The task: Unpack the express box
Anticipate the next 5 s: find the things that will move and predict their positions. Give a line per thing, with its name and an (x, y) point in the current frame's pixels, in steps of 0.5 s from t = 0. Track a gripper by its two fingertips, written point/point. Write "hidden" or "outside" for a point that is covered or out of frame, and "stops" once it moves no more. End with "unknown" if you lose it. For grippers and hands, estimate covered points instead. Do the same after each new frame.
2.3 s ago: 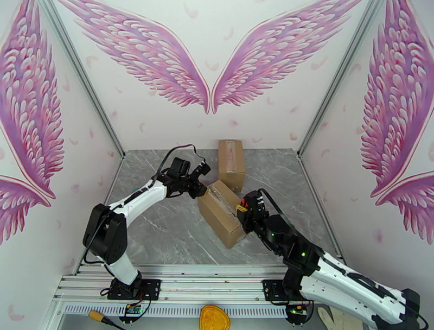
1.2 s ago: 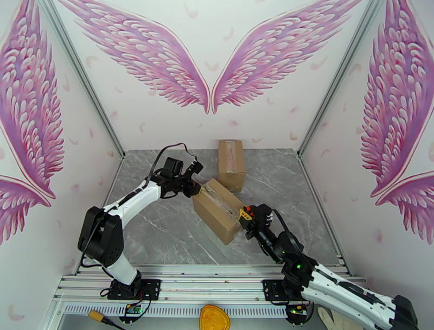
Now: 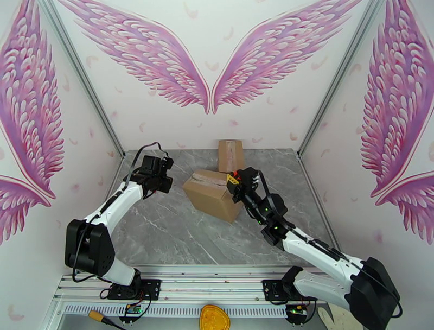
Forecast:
cardboard box with wrinkled tape: (213, 196) (212, 203) (212, 203) (208, 203) (206, 202) (205, 202) (205, 202) (205, 201) (209, 197) (214, 194) (215, 191)
red and black utility knife: (235, 178) (220, 181) (247, 174) (240, 186) (242, 189) (251, 186) (250, 188) (248, 188) (248, 190) stops
left gripper: (169, 188)/(172, 181) (189, 179)/(193, 173) (198, 178)/(201, 172) (192, 184)/(194, 178) (187, 190)/(189, 182) (195, 201)/(190, 179) (203, 211)/(201, 182) (207, 214)/(208, 186) (211, 212)/(211, 184) (212, 209)/(211, 181) (211, 207)/(210, 180)
right gripper: (228, 176)/(234, 173) (213, 183)/(219, 179) (239, 174)/(245, 170) (233, 188)/(240, 185) (236, 190)/(242, 190) (248, 183)/(251, 188) (248, 184)/(250, 189) (246, 183)/(248, 189) stops

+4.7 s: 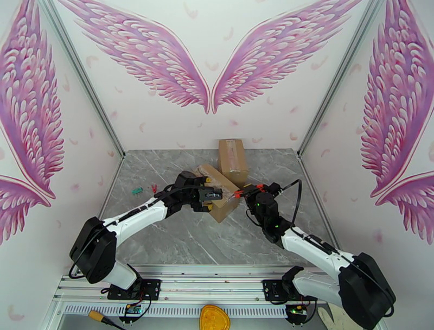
cardboard box with wrinkled tape: (216, 192) (214, 191) (213, 189) (212, 188) (212, 186) (215, 184) (216, 186) (215, 188) (207, 188) (195, 188) (190, 187)
red and black utility knife: (248, 190) (243, 188) (239, 187) (235, 185) (234, 185) (235, 187) (239, 191) (235, 196) (228, 191) (221, 179) (224, 181)
left gripper: (212, 207)/(211, 180) (211, 206)/(209, 179) (209, 206)/(207, 179) (208, 205)/(205, 178) (207, 203)/(203, 177) (204, 194)/(195, 169) (204, 177)/(201, 165) (205, 163)/(207, 157) (196, 168)/(198, 162) (180, 185)/(180, 179) (176, 164)/(175, 158)
right gripper: (248, 185)/(248, 191) (243, 184)/(245, 190) (238, 182)/(241, 188) (234, 180)/(238, 186) (232, 180)/(237, 186) (233, 183)/(238, 187) (236, 188)/(241, 191) (231, 194)/(237, 195) (223, 190)/(230, 189) (216, 177)/(223, 177) (219, 179)/(226, 178)

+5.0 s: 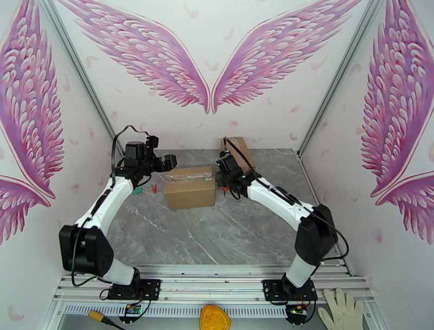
cardboard box with wrinkled tape: (190, 187) (190, 189) (191, 187) (195, 188) (199, 192) (200, 194) (200, 194) (200, 193) (199, 192) (199, 192) (196, 195)
red and black utility knife: (224, 181) (210, 191) (205, 174) (204, 160) (213, 153) (228, 160) (236, 180) (234, 179) stops
left gripper: (176, 164)/(175, 158) (183, 168)/(183, 163) (186, 186)/(186, 180) (194, 200)/(195, 194) (200, 204)/(198, 194) (191, 192)/(187, 178) (183, 176)/(185, 169) (182, 182)/(182, 175) (182, 183)/(181, 177) (184, 180)/(184, 174) (179, 190)/(178, 184)
right gripper: (219, 179)/(226, 178) (205, 193)/(212, 191) (201, 178)/(208, 176) (201, 165)/(207, 163) (210, 157)/(216, 156) (224, 160)/(229, 162) (232, 178)/(238, 181) (230, 176)/(236, 179) stops

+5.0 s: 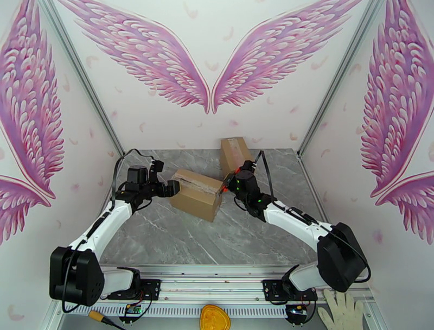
cardboard box with wrinkled tape: (196, 195) (196, 195) (196, 195) (196, 195) (196, 195) (196, 195) (196, 195) (197, 194) (201, 191) (205, 189) (203, 187)
left gripper: (179, 190)/(178, 184) (183, 199)/(181, 183) (193, 205)/(185, 178) (196, 208)/(191, 180) (198, 208)/(193, 181) (199, 208)/(194, 181) (201, 207)/(197, 181) (204, 205)/(200, 180) (202, 204)/(197, 178) (200, 202)/(194, 176) (198, 200)/(191, 175)

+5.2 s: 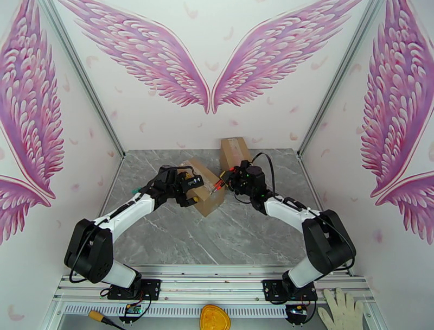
red and black utility knife: (224, 180) (216, 186) (220, 180) (235, 194) (251, 207) (257, 212) stops
left gripper: (197, 199)/(190, 175) (193, 196)/(186, 171) (194, 191)/(182, 166) (191, 180)/(184, 163) (189, 169)/(186, 160) (188, 167)/(187, 160) (188, 170)/(187, 163) (192, 170)/(191, 164) (194, 170)/(193, 164) (195, 169)/(194, 163) (197, 170)/(197, 164)
right gripper: (221, 176)/(227, 181) (213, 182)/(220, 185) (217, 177)/(223, 179) (233, 190)/(238, 193) (249, 203)/(254, 207) (253, 200)/(258, 201) (251, 188)/(255, 182) (213, 176)/(214, 170) (196, 175)/(195, 168) (199, 179)/(199, 173) (202, 177)/(202, 171)

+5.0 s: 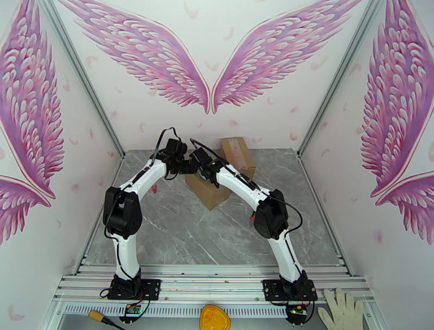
cardboard box with wrinkled tape: (207, 181) (208, 181) (208, 180) (208, 180) (207, 180) (202, 176) (196, 172) stops
left gripper: (197, 170)/(197, 164) (198, 170)/(197, 164) (198, 168)/(197, 162) (197, 166)/(197, 160) (197, 164)/(197, 158) (196, 165)/(196, 160) (194, 167)/(196, 162) (193, 171)/(195, 166) (193, 171)/(195, 166) (185, 171)/(187, 165) (183, 169)/(184, 163)
right gripper: (202, 177)/(202, 171) (203, 174)/(203, 168) (208, 171)/(207, 165) (212, 168)/(212, 162) (217, 165)/(216, 159) (205, 168)/(205, 162) (193, 170)/(194, 165) (186, 171)/(188, 166) (194, 166)/(197, 161) (201, 164)/(204, 160) (201, 154)/(203, 149)

